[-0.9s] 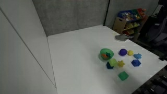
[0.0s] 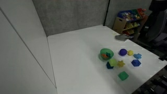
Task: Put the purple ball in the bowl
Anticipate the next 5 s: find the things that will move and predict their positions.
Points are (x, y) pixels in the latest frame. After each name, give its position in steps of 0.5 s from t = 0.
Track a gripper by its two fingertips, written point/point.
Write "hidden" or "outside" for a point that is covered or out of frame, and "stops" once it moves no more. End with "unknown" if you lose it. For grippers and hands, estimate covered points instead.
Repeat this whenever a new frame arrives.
purple ball: (123, 52) (123, 52) (123, 52) (123, 52) (123, 52) (123, 52) (123, 52) (123, 51) (119, 47) (113, 44) (107, 46)
gripper: (151, 25)/(146, 31) (142, 32)/(136, 36) (136, 38)/(129, 40) (136, 39)/(129, 41) (135, 45)/(128, 47) (130, 47)/(124, 49) (128, 50)/(122, 52) (127, 51)/(122, 52) (123, 47)/(119, 48) (116, 42)/(112, 43) (111, 45)/(107, 46)

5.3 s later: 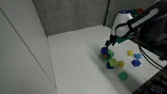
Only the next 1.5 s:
gripper: (113, 46)/(107, 48) (115, 44)/(109, 46) (124, 37)/(117, 39) (136, 30)/(128, 32)

